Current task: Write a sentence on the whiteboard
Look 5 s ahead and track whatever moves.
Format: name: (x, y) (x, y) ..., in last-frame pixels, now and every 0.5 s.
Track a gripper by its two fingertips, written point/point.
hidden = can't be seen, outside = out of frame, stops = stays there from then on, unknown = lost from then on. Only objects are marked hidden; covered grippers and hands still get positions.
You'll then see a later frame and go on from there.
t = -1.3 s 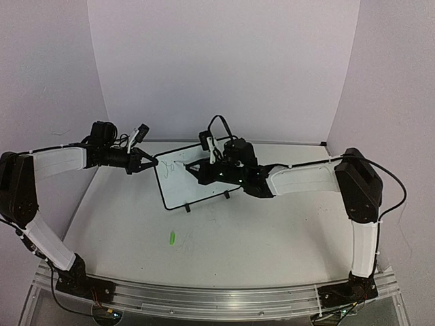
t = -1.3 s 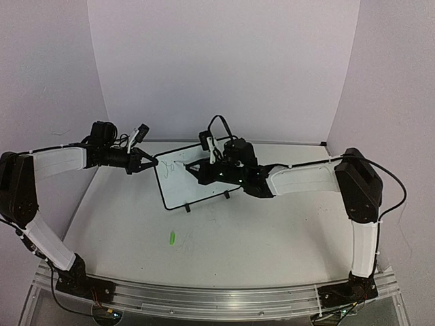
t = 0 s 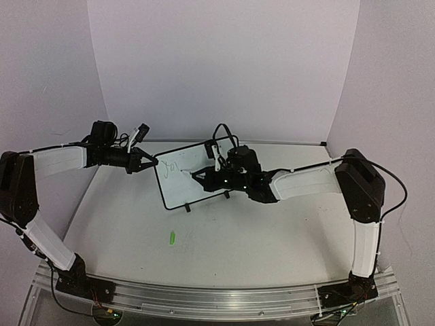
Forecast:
white marker pen: (193, 174) (193, 173) (193, 171) (193, 170) (192, 176) (191, 181) (205, 175) (216, 172) (215, 171) (213, 173) (210, 170)
left gripper: (158, 160)/(158, 164) (158, 160)/(158, 164) (158, 160)/(158, 164) (158, 160)/(158, 164) (158, 160)/(158, 164) (158, 160)/(158, 164) (158, 163)/(158, 166) (157, 153)/(157, 156) (162, 131)/(162, 134) (188, 151)/(186, 155) (186, 153)/(186, 157)
right gripper: (192, 173)/(192, 177) (192, 172)/(192, 175) (192, 171)/(192, 174) (192, 169)/(192, 173) (191, 175)/(190, 178) (190, 180)/(190, 183) (204, 174)/(204, 178) (216, 171)/(215, 175) (214, 171)/(214, 175) (213, 171)/(212, 175) (209, 168)/(209, 173)

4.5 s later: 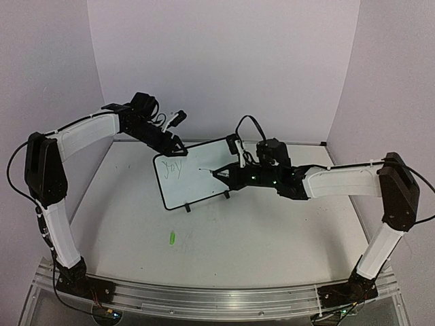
white marker pen: (213, 173) (210, 170) (206, 165) (206, 168) (206, 171) (207, 174) (208, 170) (205, 164) (206, 166) stops
right gripper: (213, 171)/(212, 175) (209, 168)/(209, 173) (206, 163)/(205, 167) (205, 166)/(205, 170) (205, 170)/(205, 174) (206, 173)/(206, 176) (206, 170)/(206, 173) (205, 163)/(204, 167) (205, 165)/(205, 168) (207, 166)/(206, 170) (209, 166)/(208, 170)

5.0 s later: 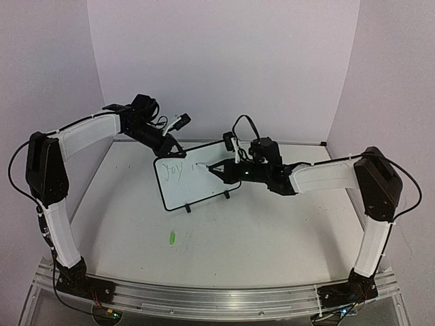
white marker pen: (209, 167) (209, 169) (208, 171) (207, 173) (207, 172) (208, 166) (209, 165) (211, 167) (211, 169) (212, 172) (217, 170)

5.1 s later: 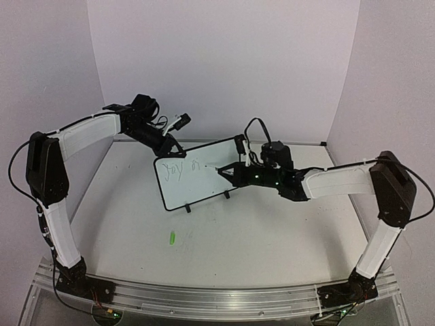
white marker pen: (219, 170) (228, 165) (222, 157) (220, 161) (222, 170) (221, 171) (223, 169) (224, 170) (223, 171) (224, 169) (226, 165)
right gripper: (218, 168)/(217, 173) (227, 164)/(226, 168) (221, 156)/(221, 160) (220, 160)/(219, 164) (221, 168)/(220, 172) (221, 169)/(220, 173) (222, 168)/(221, 171) (223, 169)/(222, 172) (222, 170)/(221, 173) (223, 168)/(222, 171) (225, 164)/(224, 168)

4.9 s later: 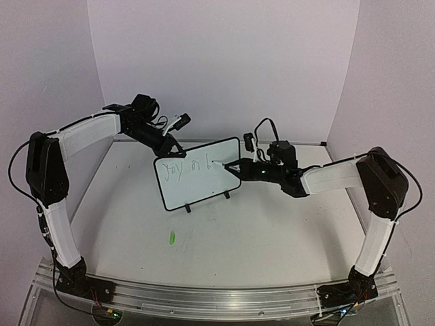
white marker pen: (226, 165) (226, 165) (227, 167) (228, 166) (227, 164) (224, 160) (224, 166) (226, 171) (231, 169) (235, 167) (238, 165)
left gripper: (186, 153)/(185, 157) (186, 153)/(185, 157) (186, 153)/(185, 157) (186, 153)/(185, 157) (186, 153)/(185, 157) (186, 153)/(185, 157) (186, 153)/(185, 157) (186, 153)/(185, 157) (186, 153)/(186, 157) (191, 150)/(190, 154) (196, 148)/(195, 152)
right gripper: (225, 164)/(224, 168) (225, 164)/(224, 168) (226, 166)/(226, 169) (226, 165)/(226, 168) (226, 163)/(225, 167) (224, 159)/(223, 162) (224, 164)/(223, 169) (226, 170)/(225, 174) (230, 168)/(229, 172) (233, 166)/(233, 170) (237, 164)/(237, 167)

